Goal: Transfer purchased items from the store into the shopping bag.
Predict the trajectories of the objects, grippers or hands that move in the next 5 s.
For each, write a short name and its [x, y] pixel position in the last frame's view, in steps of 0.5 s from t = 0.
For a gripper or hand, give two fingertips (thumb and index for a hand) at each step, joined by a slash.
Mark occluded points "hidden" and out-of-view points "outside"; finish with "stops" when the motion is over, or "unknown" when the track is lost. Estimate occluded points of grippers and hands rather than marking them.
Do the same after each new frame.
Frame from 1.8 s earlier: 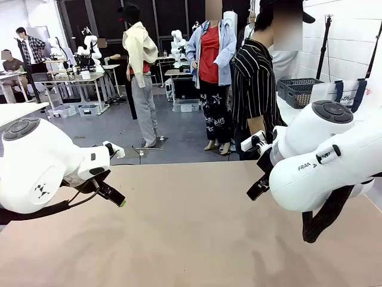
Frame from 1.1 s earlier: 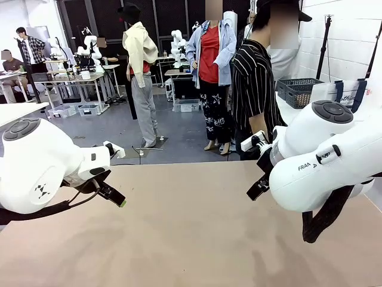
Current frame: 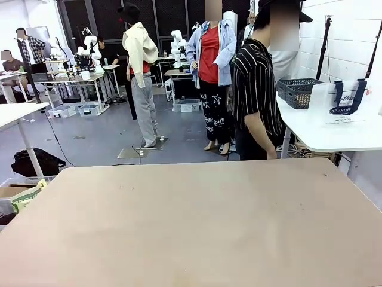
white shopping bag with navy handles: [340, 103] [340, 103] [341, 102] [333, 98] [315, 88] [303, 85] [269, 89] [235, 94] [201, 99] [176, 107] [175, 148]
hand on the left: [277, 161]/[274, 167] [292, 123]/[291, 130] [306, 114]/[313, 119] [311, 105]/[319, 110] [299, 99]/[302, 106] [279, 97]/[282, 105] [250, 104]/[252, 111] [221, 111]/[222, 118] [192, 118]/[192, 124] [187, 121]/[181, 127] [185, 140]/[180, 148]
hand on the right: outside outside outside outside outside [270, 142]/[273, 146] [261, 148]/[264, 152] [252, 153]/[255, 157] [242, 159]/[247, 163] [244, 161]/[249, 166] [239, 161]/[243, 166]

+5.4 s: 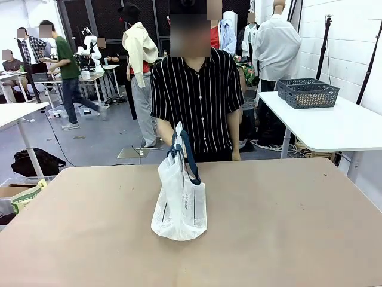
hand on the left: [184, 159]/[180, 167] [174, 158]/[171, 166] [164, 157]/[162, 164] [162, 158]/[159, 166] [162, 158]/[159, 166] [185, 160]/[182, 167] [235, 150]/[232, 157] [280, 122]/[278, 130] [298, 102]/[302, 108] [307, 90]/[319, 93] [307, 89]/[322, 94]
hand on the right: [233, 161]/[238, 166] [229, 161]/[233, 167] [223, 162]/[227, 167] [225, 161]/[229, 167] [227, 160]/[232, 166] [239, 156]/[242, 160] outside outside outside outside outside
robot's left gripper: outside outside [12, 155]/outside [85, 113]/[63, 109] [91, 114]/[69, 111] [134, 108]/[114, 109] [168, 112]/[152, 115] [169, 116]/[154, 120] [171, 118]/[156, 121] [176, 122]/[160, 125] [178, 124]/[162, 127]
robot's right gripper: outside outside outside [357, 121]/[328, 121] [358, 121]/[328, 120] [290, 123]/[262, 121] [248, 136]/[220, 134] [240, 144]/[213, 144] [233, 143]/[206, 144] [198, 154]/[171, 156] [190, 156]/[163, 158]

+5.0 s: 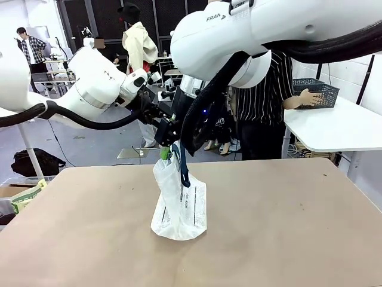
white shopping bag with navy handles: [180, 188] [180, 188] [180, 188] [180, 188] [180, 188] [180, 188] [179, 188] [179, 188] [175, 187] [168, 185] [147, 181]
dark gray plastic basket: [312, 96] [306, 100] [304, 101] [300, 100] [286, 103] [264, 116] [253, 126] [243, 137] [244, 151] [246, 169] [246, 169]
brown notebook: hidden hidden hidden hidden hidden [259, 119] [247, 129] [236, 140] [235, 153] [238, 170] [238, 170]
white and red tape roll: hidden hidden hidden hidden hidden hidden hidden [254, 142] [255, 154] [258, 172] [258, 172]
hand on the left: [307, 89]/[322, 94] [303, 94]/[312, 103] [296, 94]/[307, 101] [286, 93]/[298, 99] [263, 95]/[275, 103] [238, 106]/[247, 114] [225, 120]/[229, 127] [214, 133]/[214, 140] [212, 139]/[213, 149] [210, 142]/[214, 160] [211, 139]/[214, 160]
hand on the right: outside outside outside outside [282, 87]/[286, 89] outside outside [258, 114]/[263, 123] [260, 124]/[265, 133] [261, 136]/[267, 145] [262, 136]/[267, 145]
robot's left gripper: [178, 124]/[162, 127] [177, 126]/[161, 130] [175, 130]/[159, 134] [179, 133]/[163, 138] [178, 134]/[162, 138] [178, 134]/[161, 139] [178, 136]/[162, 140] [176, 140]/[167, 142] [172, 142]/[170, 142] [160, 140]/[160, 140] [123, 146]/[122, 146]
robot's right gripper: [190, 156]/[163, 158] [191, 157]/[164, 159] [191, 160]/[164, 162] [190, 161]/[162, 163] [190, 157]/[163, 160] [192, 157]/[165, 159] [192, 166]/[166, 168] [186, 168]/[172, 170] [179, 170]/[179, 170] [181, 168]/[180, 169] [181, 165]/[181, 165]

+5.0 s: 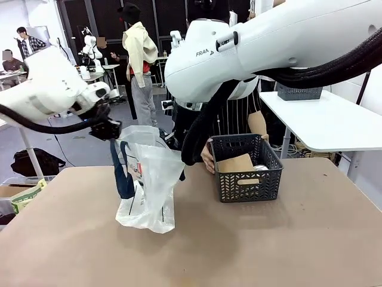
white shopping bag with navy handles: [147, 181] [138, 184] [135, 184] stops
brown notebook: [238, 170] [238, 170] [238, 170] [238, 170] [238, 171] [238, 167] [238, 157] hidden hidden [122, 124] [128, 151]
hand on the left: [211, 139]/[214, 160] [211, 139]/[214, 160] [211, 139]/[214, 160] [215, 138]/[214, 153] [228, 139]/[225, 147] [238, 149]/[245, 160] [228, 139]/[232, 152] outside outside [127, 98]/[120, 109] [127, 121]/[123, 132]
robot's left gripper: [123, 146]/[122, 146] [97, 158]/[96, 158] [104, 150]/[104, 151] [110, 144]/[110, 144] stops
robot's right gripper: [181, 165]/[181, 165] [175, 163]/[175, 163] [166, 170]/[166, 170] [162, 176]/[161, 176] stops

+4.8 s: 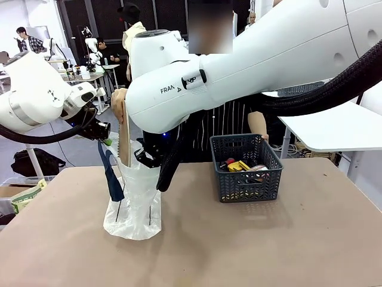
brown notebook: [125, 135] [134, 175] hidden hidden hidden hidden hidden hidden hidden hidden hidden
white and red tape roll: [258, 172] [258, 172] [258, 172] [258, 172] [257, 175] [252, 180] [249, 175] [245, 163] [240, 151] hidden hidden
yellow and black utility knife: [246, 167] [246, 167] [246, 167] [246, 167] [246, 167] hidden hidden hidden [239, 142] hidden [125, 112]
yellow tape measure: [235, 168] [235, 168] [235, 168] [235, 168] [235, 168] [229, 168] [222, 167] stops
hand on the left: [127, 111]/[122, 123] [128, 138]/[126, 146] outside outside [251, 165]/[259, 170] [248, 171]/[254, 173] [245, 169]/[252, 171] [240, 159]/[249, 161] [235, 149]/[246, 151] outside [129, 114]/[124, 119]

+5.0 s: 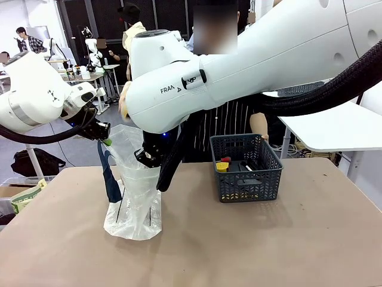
yellow and black utility knife: [125, 112] [128, 142] hidden hidden hidden hidden hidden hidden hidden hidden hidden
black and white markers: [249, 168] [249, 168] [249, 168] [249, 168] [249, 168] [250, 168] [252, 166] [253, 163] hidden hidden [131, 154]
hand on the left: [129, 114]/[124, 119] [132, 133]/[120, 142] [137, 133]/[122, 148] outside [232, 149]/[235, 154] [254, 161]/[242, 171] [259, 158]/[249, 170] [259, 156]/[250, 169] outside outside [136, 149]/[122, 157]

